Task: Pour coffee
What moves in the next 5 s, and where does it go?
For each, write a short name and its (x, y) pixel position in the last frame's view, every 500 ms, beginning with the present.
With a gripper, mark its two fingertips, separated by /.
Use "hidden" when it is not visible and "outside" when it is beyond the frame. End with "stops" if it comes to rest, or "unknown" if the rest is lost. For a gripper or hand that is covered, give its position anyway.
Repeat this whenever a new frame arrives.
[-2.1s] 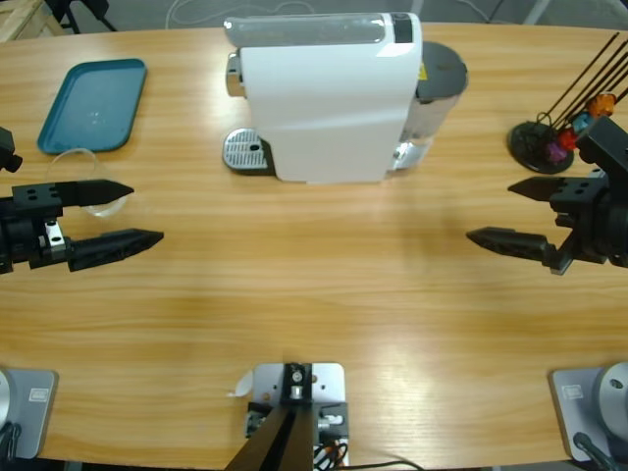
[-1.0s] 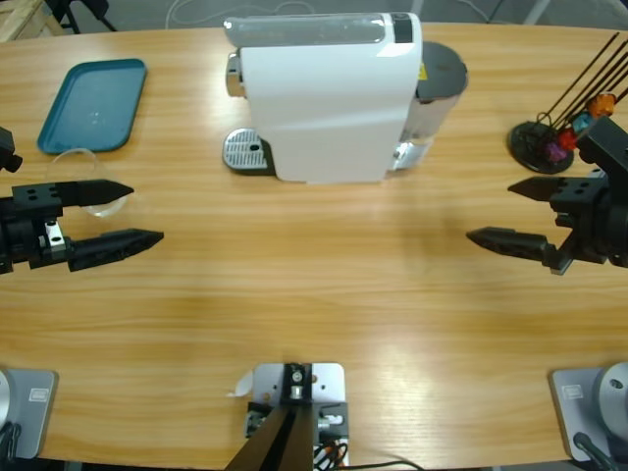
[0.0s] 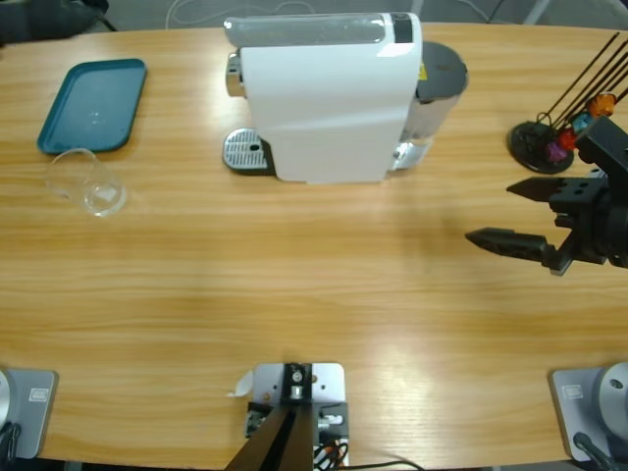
silver coffee machine lever: (304, 30) (304, 30) (304, 30) (304, 30) (304, 30) (304, 29) (332, 20) (369, 8) stops
left gripper: (102, 14)/(69, 0) (154, 11)/(126, 0) (197, 28)/(175, 0) (219, 38)/(201, 0) (229, 38)/(211, 0) (232, 36)/(227, 11) outside outside outside outside outside
right gripper: (464, 235)/(506, 188) (464, 235)/(506, 188) (464, 235)/(506, 188) (464, 235)/(506, 188) (464, 235)/(506, 188) (464, 236)/(505, 190) (463, 236)/(504, 190) (463, 235)/(505, 190) (474, 221)/(520, 183) (510, 176)/(566, 151) (530, 155)/(580, 132)

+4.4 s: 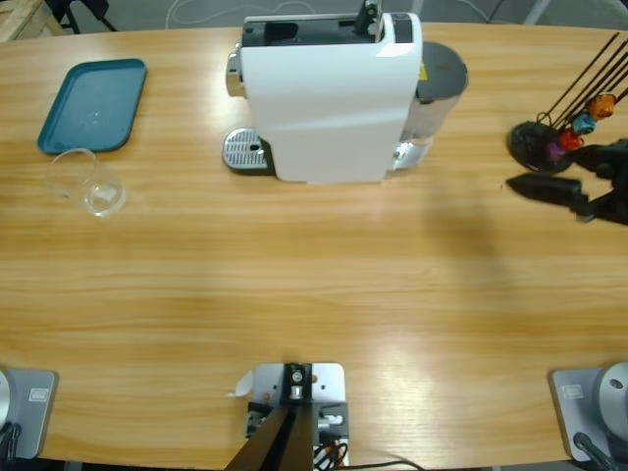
orange coffee capsule: (601, 105) (601, 105) (601, 105) (601, 105) (601, 105) (601, 105) (601, 105) (601, 105) (601, 103) (612, 95) hidden
right gripper: (505, 181)/(563, 155) (526, 159)/(577, 136) (547, 137)/(591, 117) (568, 116)/(604, 98) (576, 107)/(610, 90) (576, 106)/(610, 88) (575, 109)/(608, 85) (581, 108)/(604, 79) (583, 112)/(600, 81) (595, 107)/(611, 74) outside

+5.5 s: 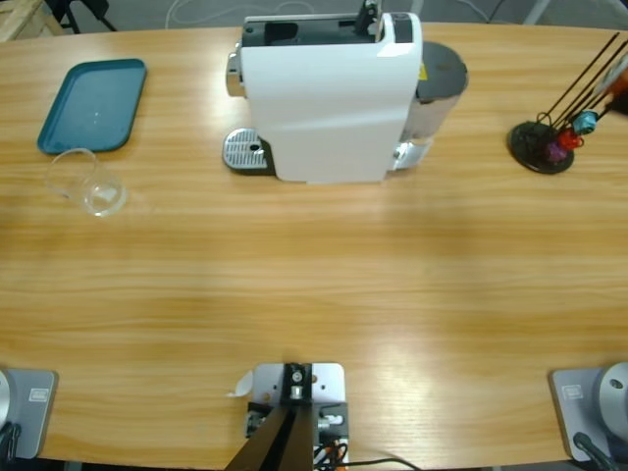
orange coffee capsule: (619, 81) (445, 128) (282, 113) (271, 37) (266, 26) (270, 21) (277, 16) hidden hidden hidden hidden
left gripper: outside (3, 196)/(0, 182) (6, 194)/(0, 180) (10, 197)/(0, 182) (12, 198)/(0, 183) (13, 199)/(0, 184) (14, 199)/(0, 184) (14, 199)/(0, 185) (14, 200)/(0, 185) (16, 199)/(0, 185) (28, 193)/(0, 179)
right gripper: (606, 106)/(617, 67) (442, 156)/(445, 107) (294, 139)/(290, 90) (283, 61)/(279, 19) (277, 47)/(273, 9) (281, 42)/(277, 6) (288, 36)/(284, 2) (286, 41)/(286, 0) (278, 53)/(286, 0) (253, 57)/(266, 0) outside

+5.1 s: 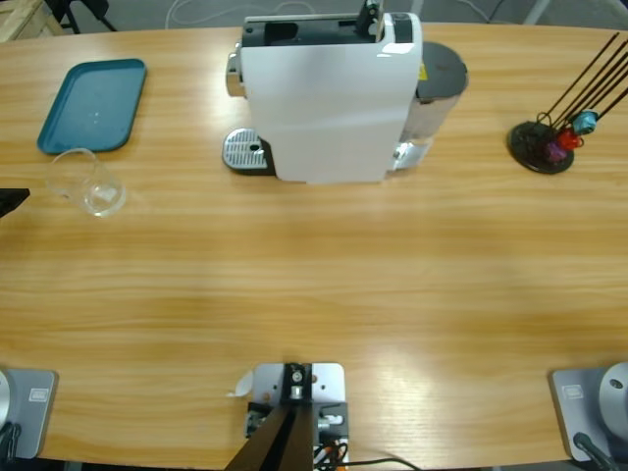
left gripper: (30, 191)/(0, 178) (46, 172)/(0, 160) (39, 169)/(0, 157) (41, 172)/(0, 160) (43, 175)/(0, 163) (45, 179)/(0, 166) (47, 179)/(0, 166) (51, 181)/(0, 168) (52, 181)/(0, 168) (59, 173)/(6, 161) (69, 164)/(14, 153)
right gripper: outside outside outside outside outside outside (275, 25)/(285, 0) (270, 34)/(280, 2) (262, 45)/(274, 13) (315, 89)/(343, 47) (384, 141)/(431, 86)

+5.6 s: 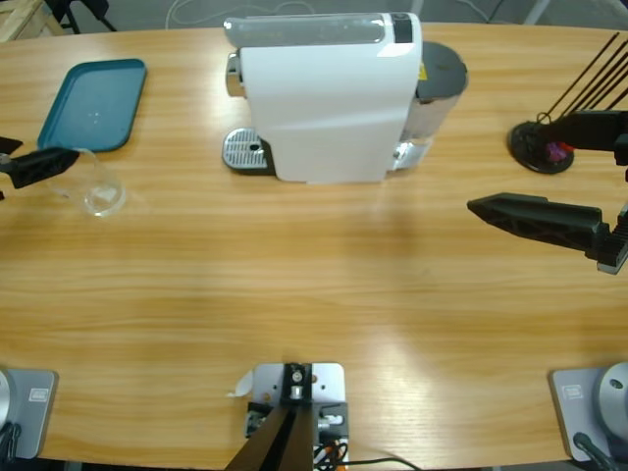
clear glass cup: (86, 183) (86, 183) (86, 183) (87, 183) (96, 177) (139, 150) (182, 124) (216, 119) (234, 129) stops
left gripper: (80, 153)/(24, 142) (93, 158)/(42, 153) (106, 163)/(61, 163) (111, 168)/(68, 167) (122, 167)/(80, 163) (163, 144)/(125, 131) (203, 122)/(170, 100) (238, 117)/(207, 95) (257, 126)/(229, 100) (256, 126)/(224, 95) (228, 140)/(193, 104)
right gripper: (467, 204)/(536, 132) (487, 218)/(551, 147) (506, 233)/(567, 161) (510, 235)/(570, 164) (515, 237)/(574, 165) (536, 246)/(592, 172) (558, 254)/(609, 180) (562, 248)/(615, 176) (568, 239)/(623, 169) stops

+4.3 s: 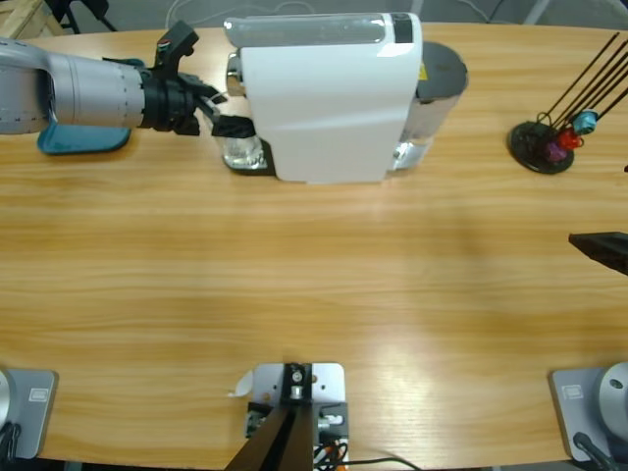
left gripper: (258, 129)/(228, 99) (245, 129)/(211, 96) (192, 153)/(160, 118) (99, 170)/(80, 145) (6, 187)/(0, 172) (11, 186)/(0, 170) (16, 184)/(0, 169) (21, 183)/(0, 168) (22, 183)/(0, 168) (29, 185)/(0, 171) (30, 185)/(0, 171)
right gripper: (568, 237)/(624, 169) (568, 241)/(623, 171) (561, 233)/(611, 168) (527, 169)/(554, 135) (494, 106)/(498, 101) (463, 70)/(466, 65) (432, 34)/(434, 30) (407, 7)/(409, 3) (406, 14)/(407, 9) (399, 6)/(401, 2) (397, 15)/(398, 10)

